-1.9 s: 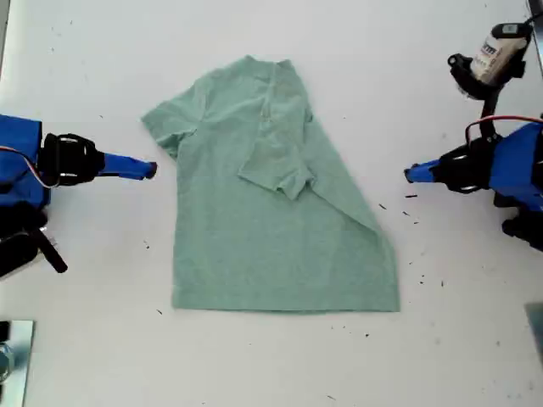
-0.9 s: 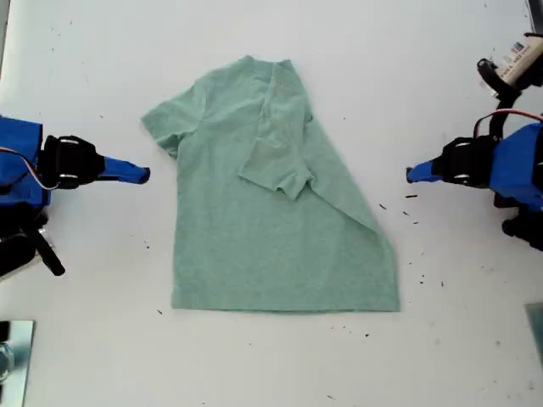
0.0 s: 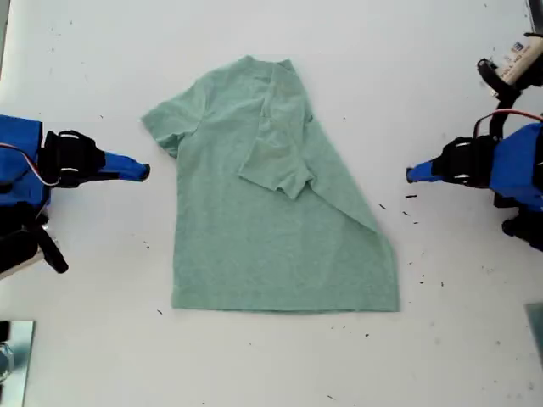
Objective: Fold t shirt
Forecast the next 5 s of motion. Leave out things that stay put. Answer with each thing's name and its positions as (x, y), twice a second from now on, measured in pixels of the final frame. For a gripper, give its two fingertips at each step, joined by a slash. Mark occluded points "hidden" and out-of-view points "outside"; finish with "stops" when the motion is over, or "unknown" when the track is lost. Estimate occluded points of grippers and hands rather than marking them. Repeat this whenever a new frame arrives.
green t-shirt: (268, 200) (268, 200) (268, 200) (267, 200) (262, 198) (268, 204) (273, 209) (278, 214) stops
robot's left gripper: (149, 177)/(149, 177) (136, 150)/(136, 150) (154, 114)/(129, 114) (153, 125)/(130, 126) (167, 122)/(166, 122) (234, 110)/(233, 110) (290, 167)/(290, 167) (273, 114)/(255, 108) (163, 176)/(158, 175) (152, 187)/(152, 187) (152, 186)/(152, 186)
robot's right gripper: (415, 178)/(413, 177) (415, 178)/(413, 177) (415, 178)/(413, 177) (415, 179)/(413, 179) (415, 179)/(413, 179) (415, 180)/(413, 179) (415, 180)/(412, 180) (415, 180)/(412, 180) (415, 180)/(412, 180) (427, 176)/(425, 176) (414, 233)/(379, 254)

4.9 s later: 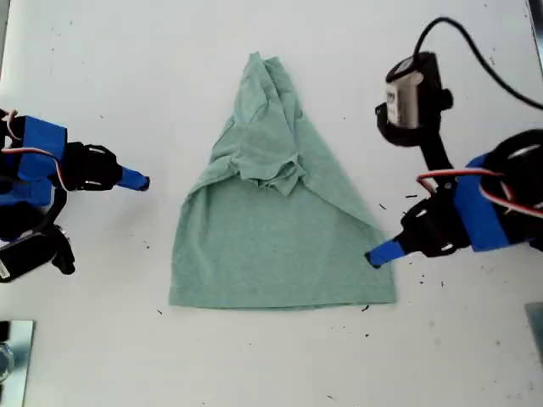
green t-shirt: (278, 214) (281, 214) (284, 214) (281, 212) (278, 209) (276, 208) (276, 208) (276, 208) (276, 208) (275, 208) (267, 210)
robot's left gripper: (152, 186)/(152, 186) (152, 186)/(152, 186) (152, 188)/(152, 188) (152, 189)/(152, 188) (152, 188)/(152, 188) (152, 188)/(152, 188) (153, 188)/(152, 188) (162, 204)/(161, 204) (196, 254)/(171, 243) (199, 258)/(175, 248) (212, 277)/(211, 277)
robot's right gripper: (412, 227)/(379, 247) (404, 248)/(371, 267) (395, 258)/(393, 259) (403, 249)/(402, 249) (309, 253)/(308, 254) (326, 246)/(301, 263) (421, 196)/(417, 197) (421, 192)/(419, 192) (417, 190)/(415, 191) stops

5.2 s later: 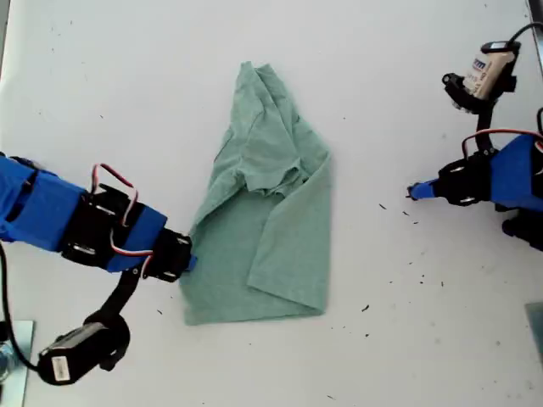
green t-shirt: (261, 212) (262, 206) (272, 195) (272, 195) (272, 195) (272, 195) (272, 195) (272, 195) (272, 201) (271, 209) (269, 202)
robot's left gripper: (199, 271)/(198, 271) (234, 255)/(233, 255) (296, 274)/(279, 265) (252, 242)/(241, 236) (143, 212)/(143, 212) (143, 220)/(140, 220) (212, 299)/(191, 288) (238, 293)/(218, 282) (247, 294)/(233, 287) (257, 312)/(255, 311) (262, 328)/(261, 327)
robot's right gripper: (416, 189)/(414, 190) (416, 189)/(414, 190) (416, 189)/(414, 190) (416, 189)/(414, 190) (416, 189)/(415, 190) (417, 192)/(415, 193) (335, 248)/(305, 270) (325, 275)/(292, 300) (305, 288)/(280, 308) (294, 307)/(291, 309) (310, 315)/(307, 319)

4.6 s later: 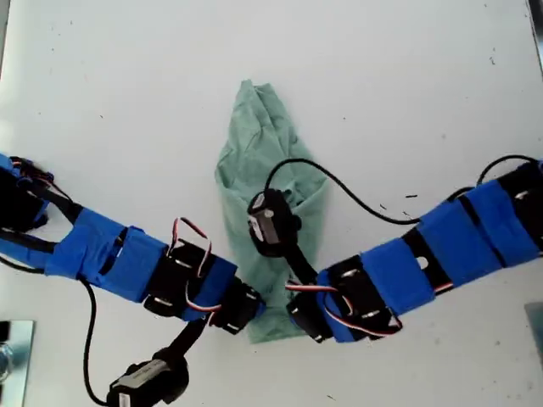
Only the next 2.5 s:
green t-shirt: (271, 210) (269, 200) (268, 187) (268, 174) stops
robot's left gripper: (255, 321)/(254, 320) (264, 312)/(263, 311) (274, 220)/(267, 218) (248, 124)/(221, 121) (165, 94)/(143, 98) (151, 184)/(151, 184)
robot's right gripper: (300, 316)/(298, 319) (307, 295)/(304, 298) (296, 177)/(293, 179) (338, 70)/(313, 73) (403, 83)/(385, 84) (420, 147)/(409, 147)

